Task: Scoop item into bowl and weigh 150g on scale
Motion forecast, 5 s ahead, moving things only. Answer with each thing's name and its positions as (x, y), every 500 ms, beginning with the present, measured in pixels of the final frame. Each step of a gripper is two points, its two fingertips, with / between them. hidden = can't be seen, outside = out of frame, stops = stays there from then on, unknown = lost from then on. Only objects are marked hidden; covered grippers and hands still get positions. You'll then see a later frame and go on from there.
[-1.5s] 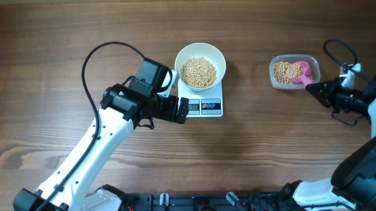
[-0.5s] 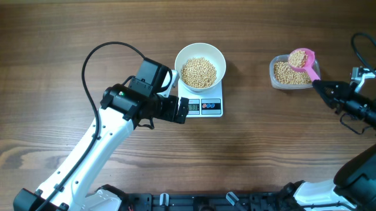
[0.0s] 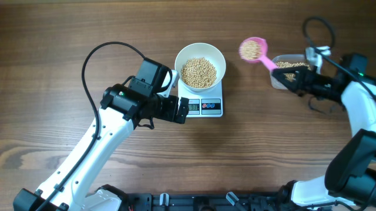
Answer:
pink scoop: (257, 53) (241, 54) (224, 54) (209, 55) (209, 54) (208, 53) (258, 49) (301, 47) (301, 58) (302, 69) (297, 73)
robot's right gripper: (271, 72)/(270, 72) (226, 67)/(226, 67) (226, 63)/(226, 63) (223, 71)/(223, 71) (227, 69)/(227, 69) (223, 70)/(223, 70) (240, 55)/(240, 55) (311, 76)/(312, 76) (317, 87)/(317, 86) (309, 85)/(309, 85) (299, 88)/(299, 88)

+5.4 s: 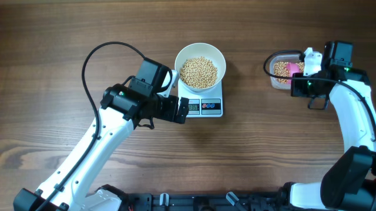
pink scoop: (294, 74) (297, 72) (291, 72) (286, 73) (287, 72) (312, 70) (304, 59) (286, 45) (243, 27) (219, 39) (217, 51)
robot's right gripper: (294, 87)/(294, 87) (300, 85)/(300, 85) (296, 87)/(296, 87) (291, 86)/(291, 86) (296, 85)/(296, 85) (320, 85)/(320, 85) (324, 83)/(324, 83) (295, 68)/(295, 68) (246, 42)/(246, 42) (239, 57)/(239, 58) (228, 69)/(228, 69)

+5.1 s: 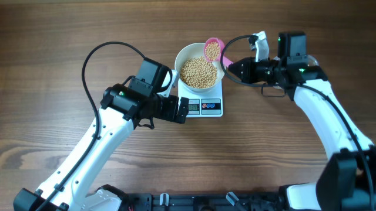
pink scoop: (217, 52) (211, 58) (212, 57) (212, 56) (211, 57) (212, 56) (223, 47) (266, 42) (304, 60) (303, 72) (304, 69)
robot's right gripper: (231, 67)/(231, 67) (225, 74)/(225, 74) (224, 73)/(224, 73) (225, 72)/(225, 72) (224, 73)/(225, 72) (223, 73)/(224, 73) (220, 67)/(220, 67) (286, 55)/(286, 55) (315, 86)/(315, 86) (310, 91)/(310, 91) (310, 84)/(310, 84)

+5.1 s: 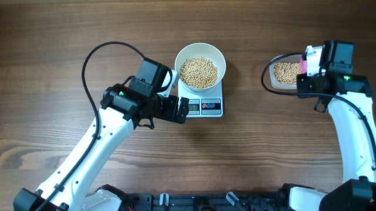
pink scoop: (304, 67) (293, 60) (269, 25) (240, 35) (211, 45) (257, 58) (306, 71) (295, 77) stops
robot's right gripper: (309, 83)/(309, 82) (299, 78)/(299, 78) (272, 44)/(272, 44) (229, 56)/(229, 56) (219, 66)/(219, 65) (312, 49)/(312, 49) (307, 86)/(307, 86) (293, 83)/(310, 86) (295, 73)/(327, 79) (301, 93)/(336, 101) (294, 123)/(329, 132)

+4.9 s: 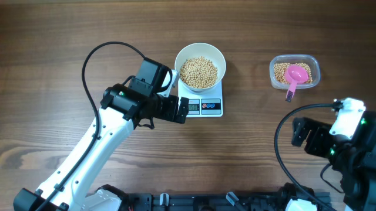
robot's right gripper: (295, 121)/(330, 130) (294, 123)/(329, 132) (303, 102)/(343, 107) (279, 103)/(316, 99) (274, 107)/(310, 102) (273, 106)/(309, 101) (269, 109)/(302, 105) (269, 109)/(302, 105) (267, 110)/(300, 104) (276, 105)/(314, 99) (278, 104)/(317, 98)

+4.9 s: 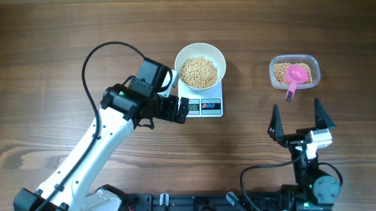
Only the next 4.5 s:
robot's right gripper: (276, 105)/(314, 99) (305, 91)/(352, 91) (270, 65)/(304, 56) (274, 44)/(308, 39) (277, 43)/(313, 38) (272, 60)/(305, 58) (275, 70)/(306, 73) (275, 70)/(307, 73) (284, 89)/(319, 91) (283, 128)/(317, 134)

